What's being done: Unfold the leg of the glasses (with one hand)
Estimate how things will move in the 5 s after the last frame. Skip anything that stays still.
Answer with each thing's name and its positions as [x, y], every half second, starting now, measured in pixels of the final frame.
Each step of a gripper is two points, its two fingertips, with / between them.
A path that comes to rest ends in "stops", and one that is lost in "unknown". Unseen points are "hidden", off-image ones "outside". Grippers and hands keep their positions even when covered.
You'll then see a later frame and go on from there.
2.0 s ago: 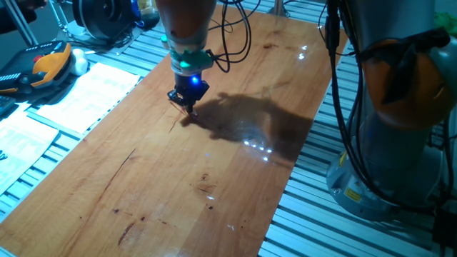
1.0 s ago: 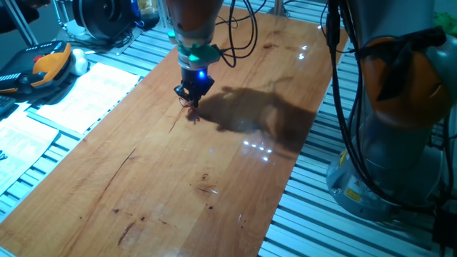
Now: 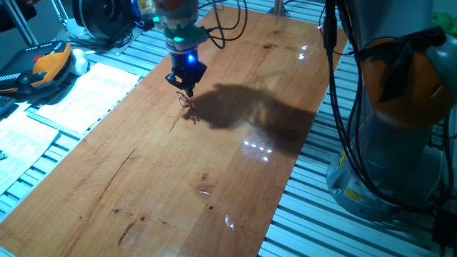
red-framed glasses: [189, 108] [189, 108] [189, 108] [189, 108] [189, 109] [187, 109] [189, 108] [193, 107] [198, 107] [203, 107] [206, 108]
gripper: [189, 94]/[189, 94] [185, 97]/[187, 96] [179, 99]/[190, 95] [181, 100]/[189, 96] [184, 99]/[187, 98] [181, 95]/[182, 95] [181, 93]/[181, 93] [184, 89]/[184, 88] [186, 86]/[187, 85] [188, 84]/[188, 84] [189, 83]/[189, 83]

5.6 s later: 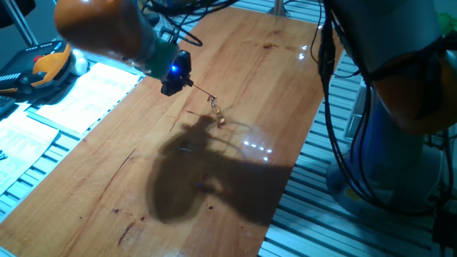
red-framed glasses: [211, 109] [211, 107] [204, 106] [199, 109] [196, 113] [193, 115] [190, 117] stops
gripper: [189, 82]/[189, 82] [187, 82]/[187, 82] [180, 87]/[180, 86] [174, 93]/[175, 93] [170, 102]/[170, 101] [167, 109]/[168, 109] [166, 117]/[166, 116] [165, 121]/[167, 116] [169, 111]/[172, 105] [176, 106]/[176, 106] [184, 105]/[184, 105]

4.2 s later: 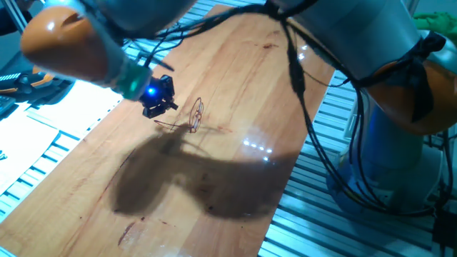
gripper: [173, 105]/[173, 105] [180, 106]/[180, 106] [186, 106]/[186, 106] [191, 108]/[191, 108] [192, 110]/[192, 110] [190, 111]/[190, 111] [187, 109]/[187, 109] [193, 107]/[193, 107] [195, 109]/[195, 109] [192, 109]/[192, 109] [191, 108]/[191, 108]

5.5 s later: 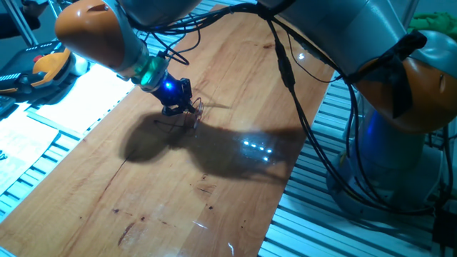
red-framed glasses: [190, 117] [190, 116] [189, 116] [189, 115] [188, 115] [187, 114] [186, 114] [185, 113] stops
gripper: [192, 110]/[192, 110] [189, 110]/[189, 110] [188, 109]/[188, 109] [186, 109]/[186, 109] [183, 106]/[183, 106] [182, 102]/[182, 102] [181, 106]/[181, 106] [180, 106]/[180, 106] [183, 102]/[183, 102] [185, 102]/[185, 102] [186, 100]/[186, 100]

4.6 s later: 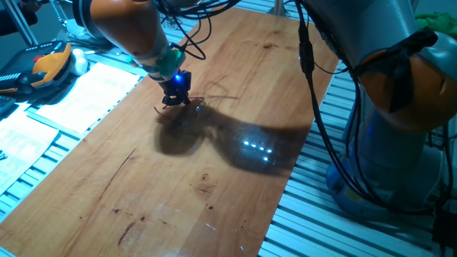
gripper: [185, 102]/[185, 102] [187, 99]/[187, 99] [188, 98]/[188, 98] [182, 102]/[182, 102] [178, 104]/[178, 104] [176, 103]/[176, 103] [177, 102]/[177, 102] [181, 99]/[181, 99] [187, 97]/[187, 97] [182, 99]/[182, 99] [177, 102]/[177, 102]

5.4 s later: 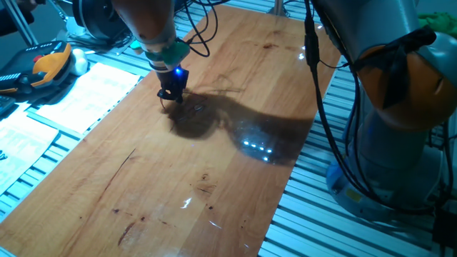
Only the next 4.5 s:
gripper: [178, 101]/[178, 101] [183, 98]/[183, 98] [191, 93]/[191, 93] [190, 94]/[190, 94] [186, 94]/[187, 93] [190, 94]/[195, 87] [194, 93]/[199, 87] [196, 94]/[201, 88] [199, 93]/[200, 92] [198, 93]/[198, 93]

